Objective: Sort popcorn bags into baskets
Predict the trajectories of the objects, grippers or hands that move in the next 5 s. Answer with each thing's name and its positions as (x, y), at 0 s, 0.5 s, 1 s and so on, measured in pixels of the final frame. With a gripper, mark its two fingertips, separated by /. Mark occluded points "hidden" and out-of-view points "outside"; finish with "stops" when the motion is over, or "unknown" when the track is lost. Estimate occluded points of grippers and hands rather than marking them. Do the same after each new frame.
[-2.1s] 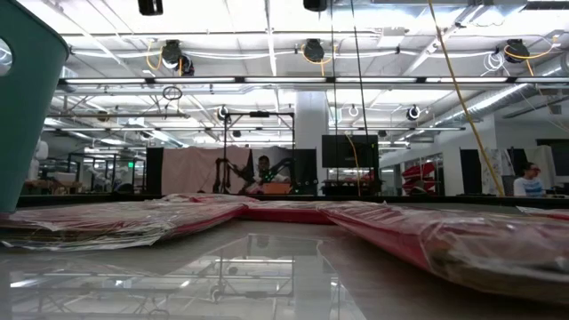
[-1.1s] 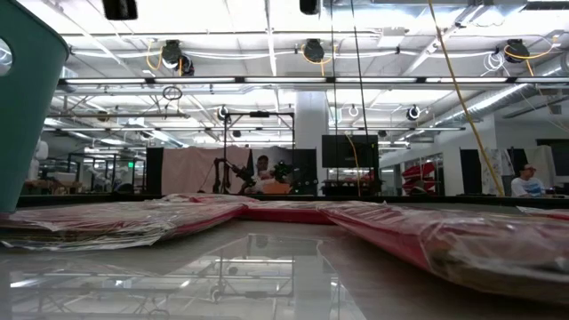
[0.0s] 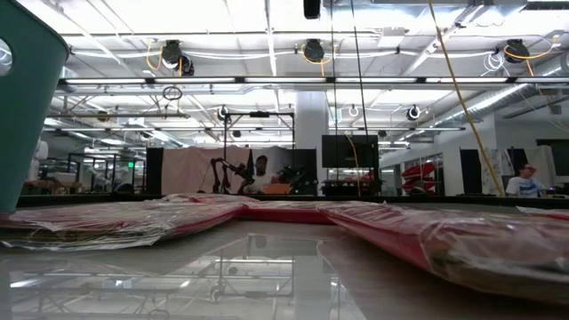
red popcorn bag: hidden hidden hidden (67, 2) (57, 6) (36, 12) hidden hidden hidden hidden hidden
robot's left gripper: outside outside outside outside outside outside outside outside outside outside (127, 76)/(131, 56)
robot's right gripper: outside outside outside outside outside outside outside outside outside outside/(291, 2) (289, 30)/(294, 47)

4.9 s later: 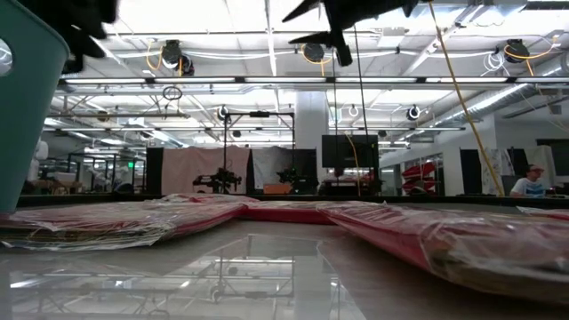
red popcorn bag: (210, 200) (210, 200) (210, 198) (210, 197) (221, 145) (222, 71) (213, 29) (205, 10) hidden hidden hidden
robot's left gripper: (101, 58)/(102, 42) (190, 143)/(190, 139) (192, 192)/(184, 202) (197, 200)/(196, 201) (217, 115)/(217, 115) (219, 26)/(219, 26) outside outside outside outside outside
robot's right gripper: (285, 24)/(290, 42) (301, 25)/(303, 44) (311, 13)/(310, 33) (312, 11)/(311, 31) (296, 5)/(298, 26) outside/(310, 2) outside outside outside outside outside

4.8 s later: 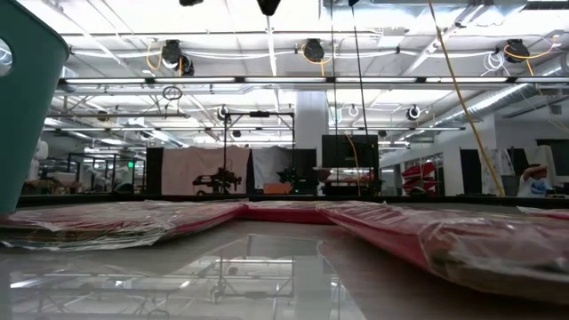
robot's right gripper: outside outside outside outside outside outside outside outside outside outside/(349, 3) outside/(351, 9)

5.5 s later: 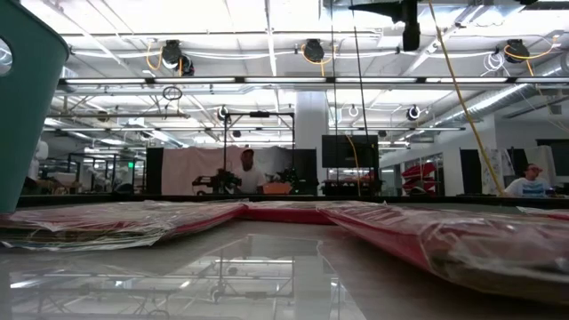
red popcorn bag: (302, 212) (302, 212) (302, 212) (302, 212) (302, 212) (302, 212) (302, 212) (302, 212) (300, 209) (306, 210) (316, 173)
robot's left gripper: outside outside outside outside outside outside (168, 19)/outside (178, 31)/(189, 8) (181, 34)/(192, 11) (188, 44)/(199, 23) (203, 68)/(215, 48)
robot's right gripper: outside/(348, 5) outside outside outside/(342, 3) (267, 8)/(282, 34) (245, 50)/(250, 78) (252, 154)/(254, 169) (253, 185)/(253, 196) (252, 222)/(250, 223) (264, 200)/(264, 200) (276, 135)/(276, 135)

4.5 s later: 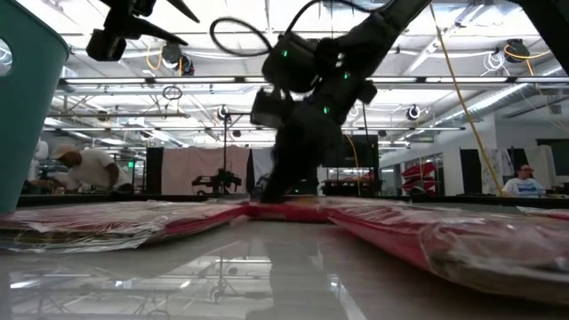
red popcorn bag: (306, 210) (316, 173) (318, 160) (323, 121) (314, 41) hidden hidden hidden hidden hidden hidden
robot's left gripper: (188, 44)/(199, 23) (203, 68)/(215, 48) (252, 116)/(275, 76) (290, 89)/(291, 85) (270, 14)/(270, 14) outside outside outside outside outside outside
robot's right gripper: (264, 200)/(264, 200) (276, 135)/(276, 135) (287, 105)/(287, 105) (291, 78)/(291, 78) (314, 9)/(315, 20) outside outside outside outside outside outside

